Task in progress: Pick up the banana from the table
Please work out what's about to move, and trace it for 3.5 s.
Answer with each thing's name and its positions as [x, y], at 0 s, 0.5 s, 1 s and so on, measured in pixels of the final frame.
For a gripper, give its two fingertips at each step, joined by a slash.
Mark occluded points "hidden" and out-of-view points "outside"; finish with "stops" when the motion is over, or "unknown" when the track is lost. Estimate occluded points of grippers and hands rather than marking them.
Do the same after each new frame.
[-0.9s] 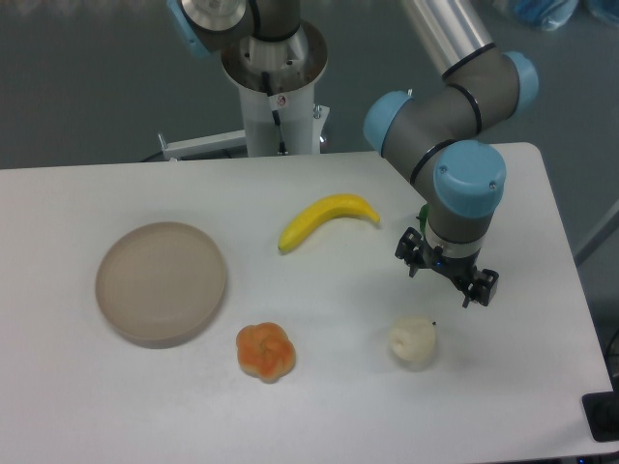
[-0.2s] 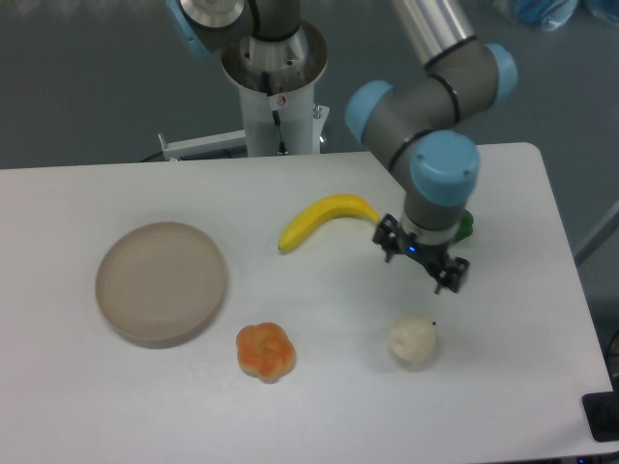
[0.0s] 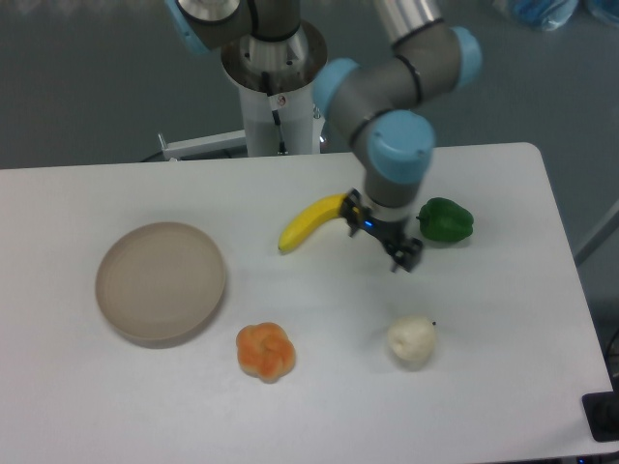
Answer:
yellow banana: [327, 218] [327, 218] [327, 218] [327, 218] [337, 221] [349, 225] [388, 240] [422, 252]
gripper: [409, 271]/[368, 240] [332, 229]/[300, 195] [320, 222]/[291, 189] [321, 228]/[291, 196] [315, 226]/[298, 208] [331, 233]/[319, 223] [371, 247]/[356, 237] [404, 266]/[392, 258]

